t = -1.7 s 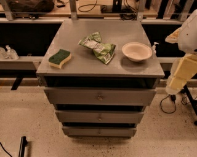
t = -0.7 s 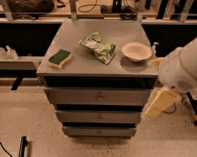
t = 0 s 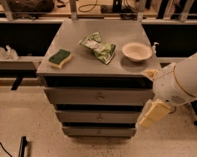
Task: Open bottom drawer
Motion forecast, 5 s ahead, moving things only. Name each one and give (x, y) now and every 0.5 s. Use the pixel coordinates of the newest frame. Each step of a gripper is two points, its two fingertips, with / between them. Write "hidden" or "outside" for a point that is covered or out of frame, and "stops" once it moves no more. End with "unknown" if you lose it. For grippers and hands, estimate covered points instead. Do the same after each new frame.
white gripper with yellow fingers: (142, 73)/(139, 128) (141, 84)/(134, 136) (142, 91)/(130, 138) (142, 94)/(128, 137) (135, 102)/(126, 144) (126, 115)/(124, 153) (123, 125)/(125, 156) (121, 130)/(126, 156) (122, 131)/(127, 156) (123, 132)/(127, 156) (124, 132)/(127, 156)

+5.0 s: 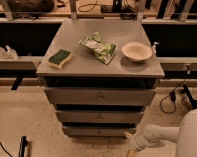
white gripper with yellow fingers: (124, 132)/(127, 156) (122, 129)/(125, 155) (122, 126)/(124, 152) (123, 125)/(124, 149) (123, 124)/(123, 148) (122, 126)/(121, 143) (121, 126)/(119, 139) (121, 127)/(120, 139) (121, 130)/(120, 139) (121, 128)/(121, 144) (121, 127)/(121, 150)

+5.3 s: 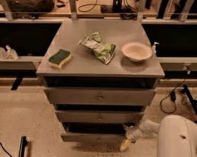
white gripper with yellow fingers: (123, 124)/(121, 150) (120, 126)/(119, 150) (117, 131)/(117, 150) (116, 134)/(116, 148) (116, 138)/(116, 148) (115, 139)/(117, 151) (115, 139)/(119, 156) (115, 136)/(119, 156) (115, 132)/(119, 156) (115, 134)/(119, 156) (114, 138)/(115, 156)

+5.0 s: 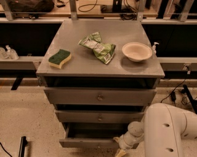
white gripper with yellow fingers: (114, 138)/(115, 156) (113, 141)/(116, 156) (113, 144)/(117, 156) (113, 147)/(119, 156) (114, 144)/(121, 156) (116, 140)/(122, 156) (119, 137)/(122, 156) (120, 137)/(121, 145) (121, 137)/(121, 139) (119, 138)/(119, 139) (116, 139)/(116, 141)

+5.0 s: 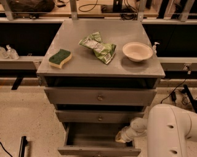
white gripper with yellow fingers: (116, 139)/(116, 141) (114, 141)/(114, 143) (113, 143)/(113, 144) (113, 143)/(113, 144) (112, 144)/(113, 145) (112, 145)/(112, 146) (111, 146)/(112, 148) (111, 146)/(112, 147) (111, 145)/(112, 147) (110, 142)/(110, 143) (107, 141)/(107, 143)

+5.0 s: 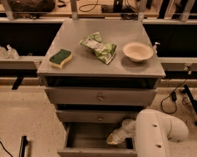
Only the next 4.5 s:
white gripper with yellow fingers: (107, 141)/(107, 143) (106, 145)/(106, 147) (104, 147)/(105, 148) (104, 147)/(105, 149) (105, 148)/(105, 150) (105, 149)/(106, 151) (106, 149)/(106, 151) (104, 148)/(105, 150) (101, 150)/(102, 152) (101, 151)/(102, 153)

